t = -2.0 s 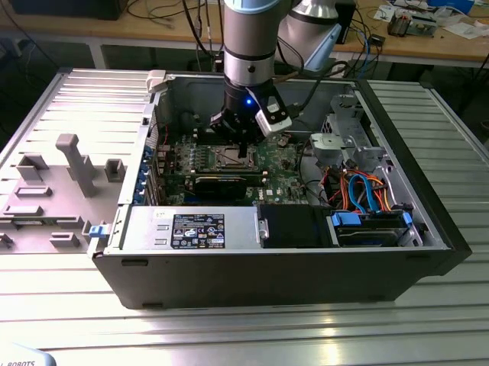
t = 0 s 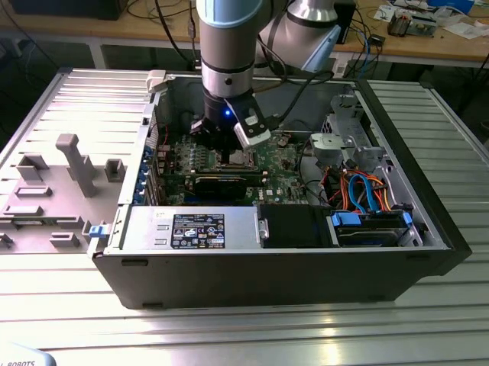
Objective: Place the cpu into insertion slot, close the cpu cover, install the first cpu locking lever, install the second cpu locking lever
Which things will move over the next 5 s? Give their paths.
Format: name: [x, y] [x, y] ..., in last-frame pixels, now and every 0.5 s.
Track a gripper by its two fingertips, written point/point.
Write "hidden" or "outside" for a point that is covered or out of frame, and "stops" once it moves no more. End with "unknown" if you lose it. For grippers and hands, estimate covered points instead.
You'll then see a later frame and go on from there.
gripper: [226, 162]/[226, 162] [223, 162]/[223, 162] [221, 165]/[220, 165] [220, 167]/[220, 167] [219, 167]/[219, 167] [218, 169]/[218, 170] stops

